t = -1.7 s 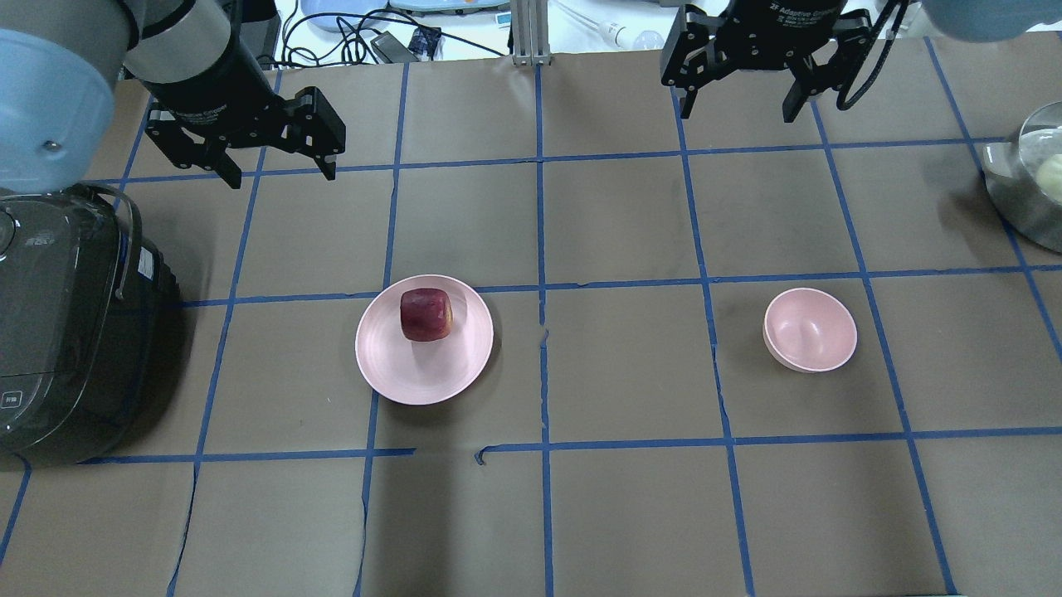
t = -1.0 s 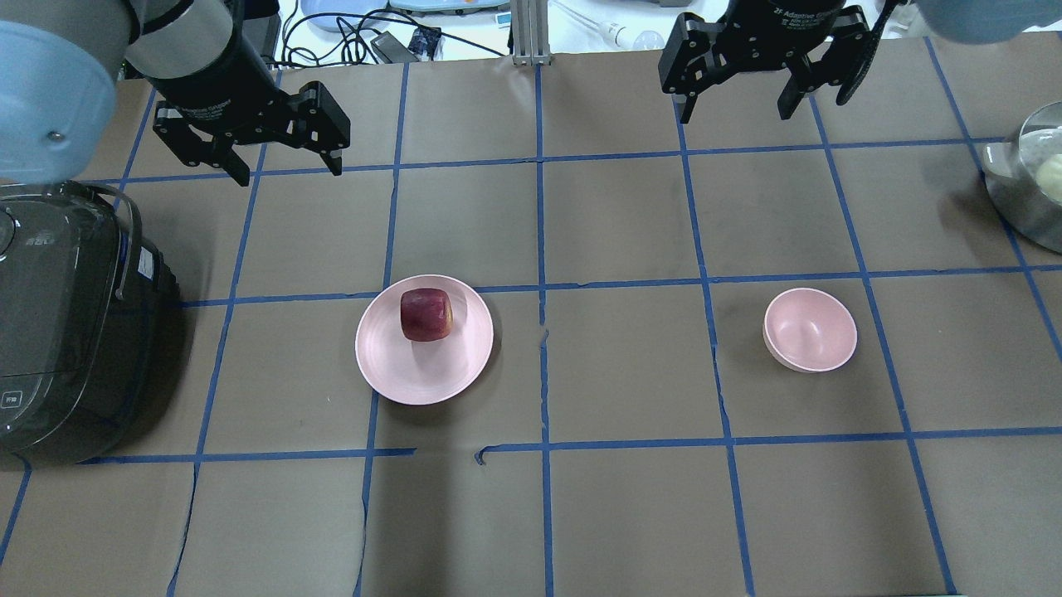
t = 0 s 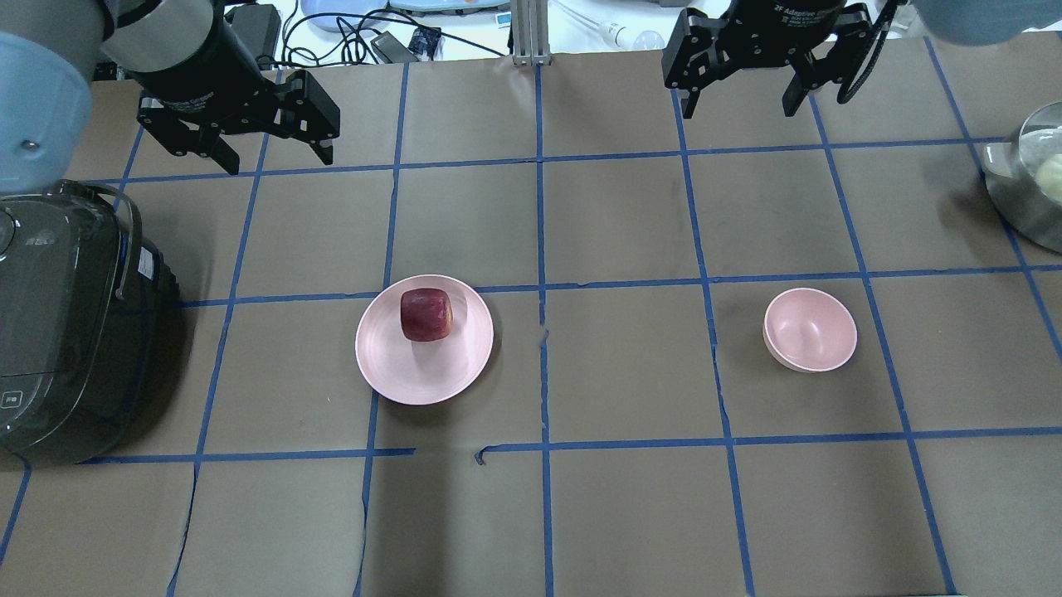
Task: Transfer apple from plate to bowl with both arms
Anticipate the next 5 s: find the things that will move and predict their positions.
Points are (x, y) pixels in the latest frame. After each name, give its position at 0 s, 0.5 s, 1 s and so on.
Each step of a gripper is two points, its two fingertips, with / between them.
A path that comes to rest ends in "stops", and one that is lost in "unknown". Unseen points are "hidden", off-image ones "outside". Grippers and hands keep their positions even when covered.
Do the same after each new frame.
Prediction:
red apple: (426, 313) (426, 313) (426, 313) (426, 313) (426, 313) (426, 313) (426, 313) (426, 313) (423, 310) (418, 284) (418, 264)
small pink bowl: (810, 330) (810, 330) (810, 330) (810, 330) (810, 330) (810, 330) (810, 330) (810, 330) (806, 330) (802, 332) (746, 315)
robot's left gripper: (241, 168)/(327, 157) (242, 168)/(328, 159) (236, 167)/(322, 157) (239, 167)/(325, 154) (286, 199)/(363, 183) (350, 256)/(415, 243) (386, 300)/(446, 289) (400, 314)/(455, 309) (401, 319)/(445, 316) (399, 288)/(443, 285) (396, 264)/(442, 260)
robot's right gripper: (690, 109)/(783, 108) (690, 109)/(783, 108) (690, 109)/(783, 109) (689, 110)/(782, 109) (695, 112)/(788, 111) (794, 138)/(880, 135) (859, 218)/(934, 215) (816, 310)/(879, 307) (813, 336)/(859, 333) (832, 335)/(836, 334) (795, 314)/(798, 314)

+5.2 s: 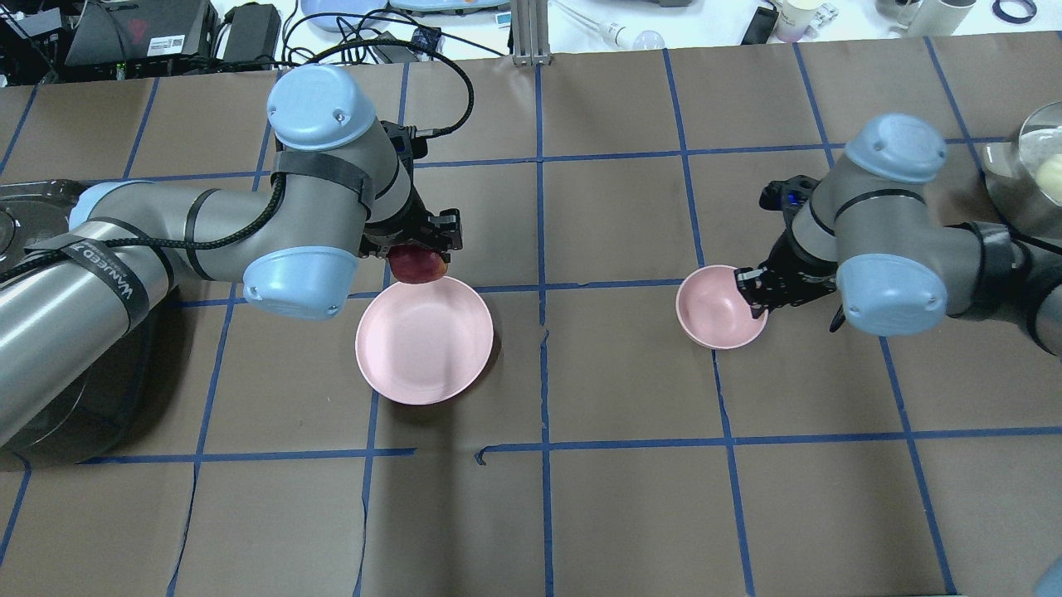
red apple: (418, 259) (431, 261) (444, 260) (467, 260) (537, 282) (599, 306) (621, 325) stops
small pink bowl: (722, 307) (662, 315) (623, 320) (626, 320) (626, 320) (626, 320) (626, 320) (625, 319) (624, 318) (622, 317) (625, 326)
robot's left gripper: (398, 261)/(445, 256) (406, 263)/(453, 256) (424, 261)/(471, 250) (438, 261)/(485, 248) (507, 278)/(552, 261) (580, 311)/(625, 295) (599, 329)/(642, 314) (591, 325)/(635, 311) (586, 312)/(647, 294) (556, 308)/(617, 293) (491, 292)/(551, 281)
robot's right gripper: (761, 310)/(764, 310) (671, 315)/(675, 315) (657, 322)/(667, 323) (655, 267)/(720, 269) (683, 153)/(772, 156) (686, 139)/(778, 141) stops

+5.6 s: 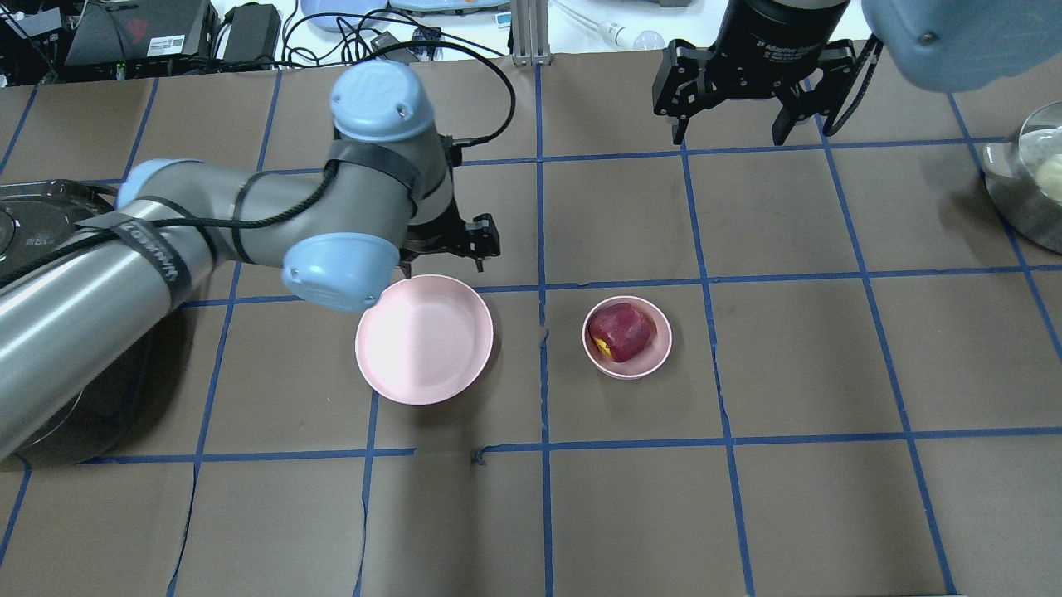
robot's left gripper: (417, 273)/(482, 266) (277, 227)/(351, 223) (228, 197)/(314, 192) (226, 183)/(314, 179) (229, 181)/(317, 178) stops

